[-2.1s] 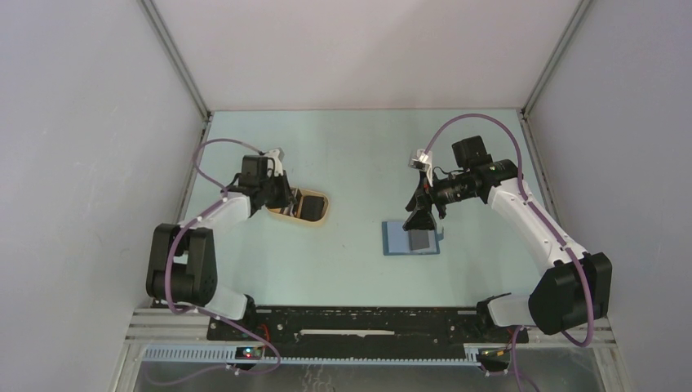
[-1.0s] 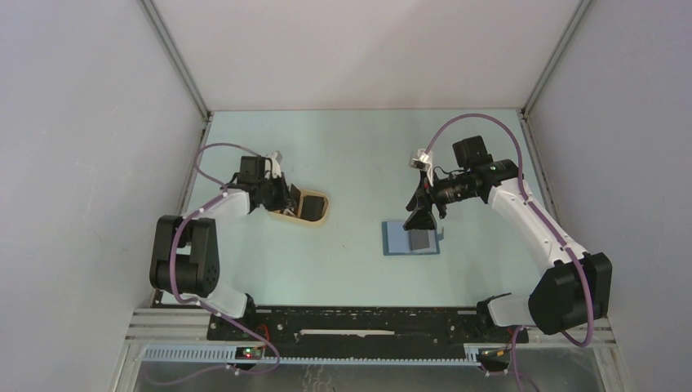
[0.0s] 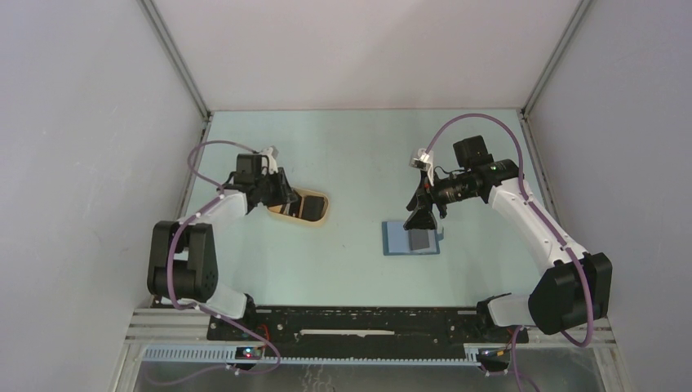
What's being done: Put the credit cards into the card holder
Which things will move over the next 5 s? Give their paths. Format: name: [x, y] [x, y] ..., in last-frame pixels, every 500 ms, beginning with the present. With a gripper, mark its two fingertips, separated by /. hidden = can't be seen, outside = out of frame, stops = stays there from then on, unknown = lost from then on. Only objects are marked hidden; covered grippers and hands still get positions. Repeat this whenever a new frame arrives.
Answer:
robot's left gripper: [290, 199]/[296, 198] [289, 195]/[303, 194] [300, 203]/[321, 206] [300, 203]/[322, 206] [300, 202]/[327, 207] [309, 206]/[326, 209] [309, 206]/[325, 208] [312, 204]/[326, 203] [313, 202]/[326, 201] stops
robot's right gripper: [405, 226]/[407, 209] [405, 226]/[407, 209] [405, 226]/[407, 209] [405, 226]/[407, 209] [405, 225]/[408, 208] [405, 225]/[408, 208] [405, 226]/[407, 209] [400, 231]/[401, 214] [386, 234]/[387, 221] [333, 225]/[340, 218] [316, 216]/[326, 213]

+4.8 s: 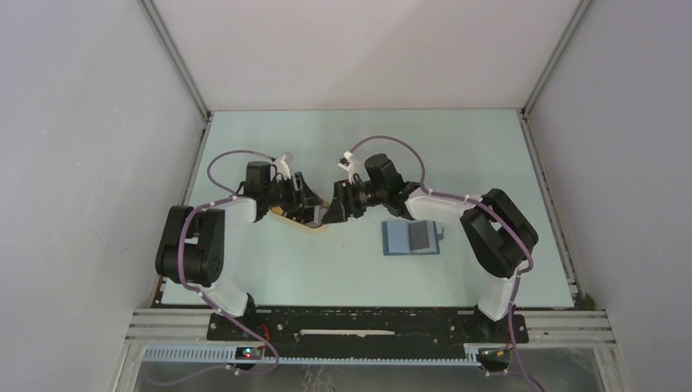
robot's right gripper: [322, 221]/[332, 217] [309, 212]/[319, 210] [308, 214]/[319, 212] [305, 216]/[314, 215] [308, 213]/[316, 213] [307, 213]/[315, 213] [308, 214]/[317, 214] [310, 211]/[318, 212] [313, 209]/[318, 209] stops

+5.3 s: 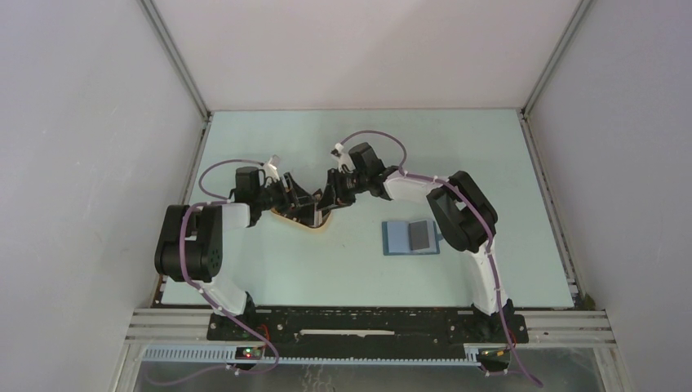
black credit card: [319, 203] [321, 203] [323, 202] [326, 198] [347, 195] [379, 198] [393, 214] [390, 215] [389, 217] [384, 221] [381, 226]
robot's left gripper: [306, 204]/[316, 200] [306, 205]/[315, 200] [306, 205]/[315, 200] [296, 198]/[307, 193] [286, 186]/[306, 184] [301, 193]/[317, 197] [352, 218]/[365, 233] [365, 207]/[373, 218] [381, 206]/[381, 206] [373, 208]/[373, 208] [380, 221]/[380, 221]
robot's right gripper: [319, 207]/[323, 208] [323, 208]/[325, 208] [326, 209]/[326, 209] [330, 202]/[330, 202] [338, 191]/[338, 191] [390, 201]/[390, 201] [399, 218]/[399, 218] [393, 220]/[393, 220] [393, 219]/[393, 219] [401, 232]/[401, 207] [411, 243]/[413, 222]

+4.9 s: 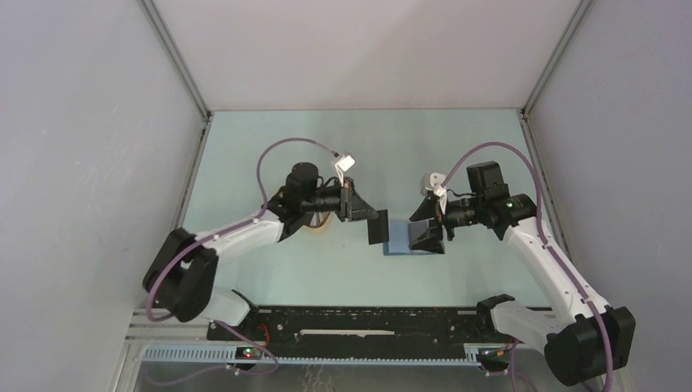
black credit card: [377, 226] [389, 226] [397, 222] [400, 220] [398, 224] [399, 227] [399, 231] [399, 233] [399, 235] [402, 237] [405, 238]
robot's left gripper: [378, 214]/[378, 214] [391, 214]/[391, 214] [396, 212]/[396, 212] [398, 209]/[398, 209] [397, 214]/[397, 214] [397, 215]/[397, 215] [396, 221]/[396, 221] [395, 222]/[395, 222] [396, 224]/[396, 224] [399, 227]/[399, 227] [403, 228]/[403, 228]
robot's right gripper: [409, 245]/[410, 220] [419, 229]/[422, 223] [418, 231]/[418, 231] [420, 236]/[420, 236] stops

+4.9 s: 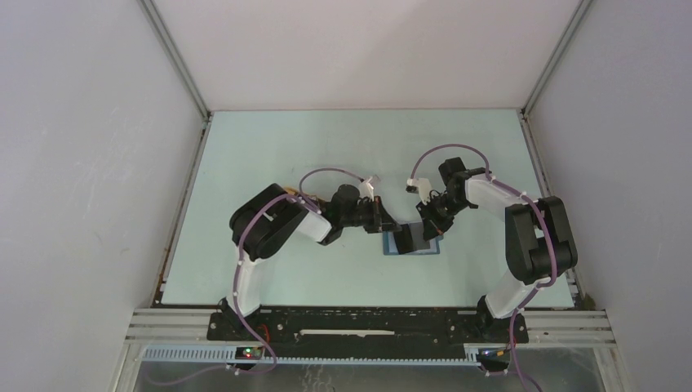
black credit card: [404, 238] [407, 237] [408, 237] [409, 237] [411, 236] [412, 236] [412, 236] [414, 235] [418, 233] [421, 231] [423, 231]
robot's right gripper: [424, 239]/[424, 239] [424, 239]/[424, 239] [424, 239]/[424, 239] [423, 240]/[423, 240] [420, 237]/[420, 237] [390, 246]/[390, 246] [393, 236]/[393, 236] [396, 236]/[396, 236] [404, 235]/[404, 235] [411, 232]/[411, 232] [413, 232]/[413, 232]

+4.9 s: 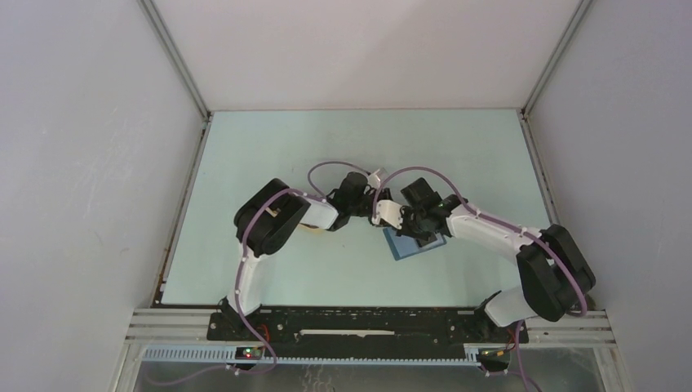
robot's left gripper: [403, 224]/[408, 222] [386, 216]/[391, 216] [363, 202]/[382, 207] [344, 187]/[366, 192] [325, 159]/[343, 166] [326, 163]/[337, 171] [327, 164]/[338, 174] [288, 169]/[318, 174] [275, 177]/[308, 179] [270, 176]/[303, 183] [275, 179]/[304, 191]
robot's right gripper: [413, 232]/[413, 232] [416, 234]/[416, 234] [417, 227]/[419, 220] [424, 211]/[432, 194] [425, 215]/[432, 199] [425, 216]/[431, 200] [425, 216]/[431, 200] [422, 221]/[428, 203] [419, 224]/[425, 205] stops

